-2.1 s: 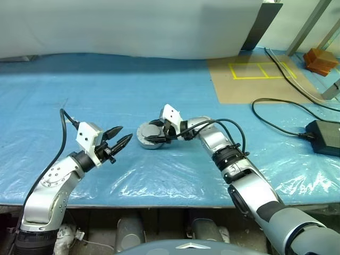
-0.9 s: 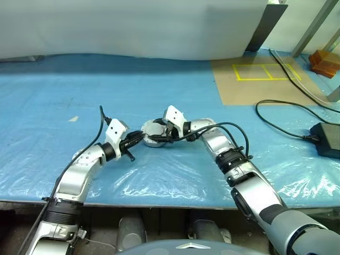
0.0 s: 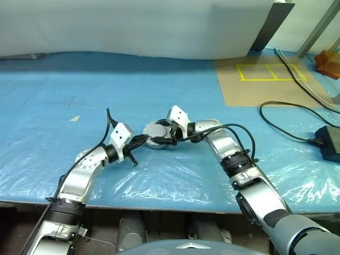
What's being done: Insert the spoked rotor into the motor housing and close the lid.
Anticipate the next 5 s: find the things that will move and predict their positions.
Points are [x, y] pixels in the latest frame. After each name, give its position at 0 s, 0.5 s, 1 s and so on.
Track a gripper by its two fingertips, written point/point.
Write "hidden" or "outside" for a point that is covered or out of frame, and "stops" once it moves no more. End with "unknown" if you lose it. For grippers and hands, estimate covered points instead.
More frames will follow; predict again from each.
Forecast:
round silver lid: [157, 133] [157, 132] [157, 132] [155, 132] [151, 132] [146, 132] [139, 135] [134, 126] [139, 123] [141, 121] [144, 117]
round silver motor housing: [157, 137] [157, 136] [157, 136] [156, 136] [151, 135] [146, 135] [140, 135] [134, 126] [139, 124] [141, 122] [145, 118]
left gripper: [148, 135]/[149, 137] [148, 135]/[149, 136] [148, 135]/[149, 136] [146, 133]/[147, 134] [139, 124]/[139, 125] [132, 114]/[131, 117] [119, 113]/[117, 116] [125, 115]/[117, 117] [133, 115]/[126, 120] [138, 112]/[133, 118] [140, 107]/[136, 114]
right gripper: [150, 139]/[155, 123] [155, 135]/[161, 121] [167, 133]/[170, 135] [158, 136]/[161, 138] [156, 135]/[159, 137] [154, 135]/[158, 137] [149, 135]/[152, 137] [145, 126]/[149, 128] [150, 124]/[154, 126] [152, 122]/[155, 124] [156, 118]/[159, 120]

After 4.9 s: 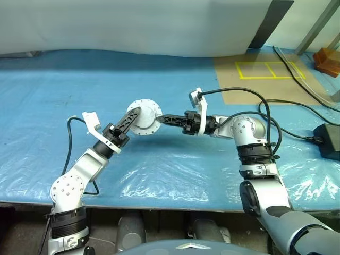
round silver lid: [144, 117] [144, 116] [144, 114] [143, 115] [140, 116] [140, 118] [151, 121] [146, 119] [118, 113] [90, 106] [80, 109]
round silver motor housing: [145, 118] [145, 117] [145, 116] [143, 117] [140, 118] [140, 119] [151, 122] [146, 121] [119, 115] [91, 109] [81, 113]
left gripper: [140, 107]/[136, 114] [141, 107]/[137, 114] [139, 108]/[136, 114] [137, 109]/[135, 115] [133, 111]/[131, 117] [133, 112]/[131, 118] [145, 116]/[142, 123] [141, 113]/[138, 120] [114, 107]/[113, 112] [87, 100]/[87, 105] [80, 104]/[81, 108]
right gripper: [156, 118]/[159, 121] [156, 116]/[159, 118] [156, 114]/[160, 117] [155, 115]/[158, 118] [151, 114]/[155, 117] [149, 112]/[153, 117] [147, 111]/[150, 116] [145, 111]/[149, 115] [146, 109]/[150, 113] stops

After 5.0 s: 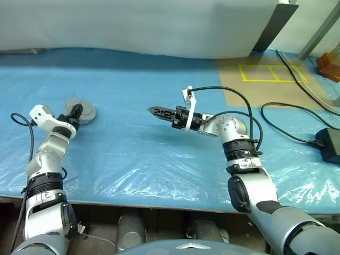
round silver lid: [80, 109] [74, 114] [73, 114] [69, 116] stops
round silver motor housing: [81, 113] [77, 118] [75, 118] [72, 120] stops
left gripper: [80, 104]/[81, 108] [30, 123]/[0, 131] [39, 76]/[59, 68] [107, 94]/[128, 93] [100, 88]/[127, 88] [97, 85]/[123, 85] [99, 87]/[125, 86] [101, 83]/[127, 82] [108, 82]/[134, 82] [115, 83]/[141, 83] [111, 81]/[137, 81]
right gripper: [148, 109]/[151, 112] [146, 112]/[149, 115] [150, 100]/[154, 102] [173, 90]/[187, 86] [180, 89]/[200, 86] [175, 86]/[196, 83] [175, 86]/[196, 83] [180, 83]/[202, 79] [184, 82]/[207, 79] [189, 83]/[212, 80] [186, 85]/[209, 82]

